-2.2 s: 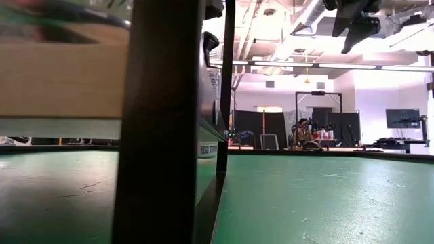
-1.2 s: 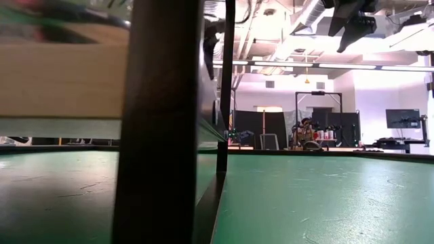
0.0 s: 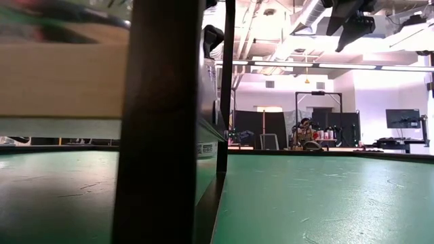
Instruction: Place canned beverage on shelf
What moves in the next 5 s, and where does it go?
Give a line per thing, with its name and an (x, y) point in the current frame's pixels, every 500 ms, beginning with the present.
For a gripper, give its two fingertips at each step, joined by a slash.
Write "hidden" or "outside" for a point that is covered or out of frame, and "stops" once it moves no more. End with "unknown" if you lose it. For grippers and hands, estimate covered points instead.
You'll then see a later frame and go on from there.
silver beverage can: (200, 108) (203, 114) (205, 115) (205, 115) (205, 115) (205, 115) (205, 115) (205, 109) (205, 99) (198, 88) (193, 78)
left gripper: (208, 62)/(193, 69) (209, 66)/(193, 71) (222, 45)/(182, 52) (224, 43)/(182, 49) (225, 41)/(183, 47) (224, 55)/(184, 56) (223, 73)/(184, 69) (220, 76)/(190, 72) (217, 69)/(198, 68) (209, 66)/(193, 59) (206, 64)/(189, 54)
right gripper: (328, 35)/(336, 52) (326, 35)/(336, 52) (326, 35)/(336, 52) (326, 34)/(335, 51) (326, 34)/(334, 51) (325, 34)/(334, 51) (325, 34)/(334, 51) (325, 35)/(333, 52) (324, 36)/(332, 53) (322, 35)/(331, 52) (318, 34)/(330, 52)

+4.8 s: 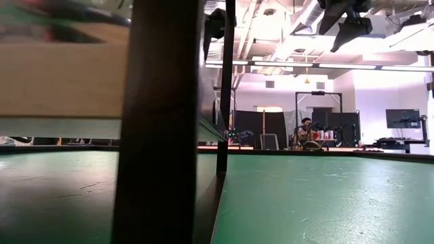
silver beverage can: (194, 81) (192, 72) (199, 109) (224, 134) (234, 142) (242, 146) (243, 146) (243, 145) (245, 118) (252, 51) (257, 31)
left gripper: (205, 64)/(190, 54) (207, 62)/(187, 53) (212, 58)/(188, 52) (218, 60)/(186, 53) (236, 59)/(209, 65) (255, 87)/(230, 99) (263, 129)/(240, 132) (261, 148)/(244, 142) (262, 118)/(249, 119) (266, 46)/(252, 50) (269, 23)/(253, 33)
right gripper: (320, 35)/(331, 52) (316, 33)/(329, 51) (315, 32)/(328, 50) (315, 32)/(328, 50) (314, 29)/(329, 47) (312, 35)/(326, 52) (313, 40)/(326, 57) (314, 41)/(327, 58) (315, 40)/(328, 56) (315, 18)/(328, 38) outside

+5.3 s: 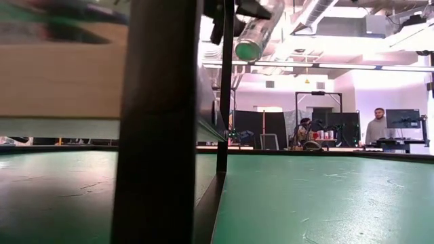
silver beverage can: (260, 27) (247, 60) (245, 56) (242, 44) (241, 42) (240, 43) (240, 45) (242, 45) (251, 45) (264, 44) (278, 44)
left gripper: (271, 17)/(254, 31) (257, 49)/(242, 58) (255, 46)/(240, 54) (253, 32)/(240, 42) (252, 31)/(239, 40) (252, 32)/(238, 41) (251, 33)/(238, 41) (250, 35)/(237, 44) (242, 33)/(232, 44) (223, 25)/(222, 40) (205, 17)/(212, 36)
right gripper: outside outside outside (278, 0)/(275, 16) (270, 0)/(266, 25) (259, 3)/(256, 34) (249, 8)/(251, 37) (249, 10)/(251, 35) (255, 9)/(257, 33) (266, 6)/(268, 27) (276, 3)/(279, 22)

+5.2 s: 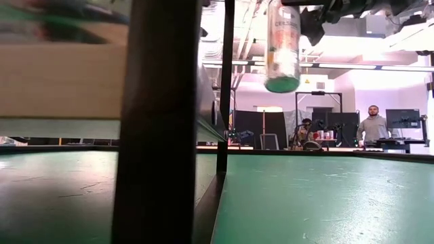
silver beverage can: (283, 43) (281, 25) (255, 7) (218, 1) (195, 0) hidden hidden hidden hidden hidden hidden
left gripper: (198, 14)/(207, 34) (193, 2)/(206, 18) outside outside outside outside outside outside outside outside outside

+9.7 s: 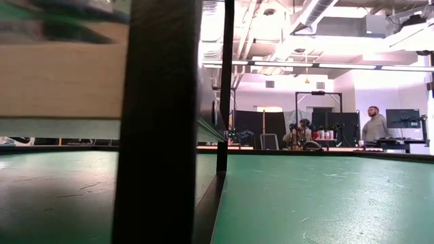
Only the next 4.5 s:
right gripper: outside outside outside outside outside outside (278, 56)/(279, 60) (299, 73)/(300, 77) (311, 66)/(313, 69) (323, 88)/(324, 90)

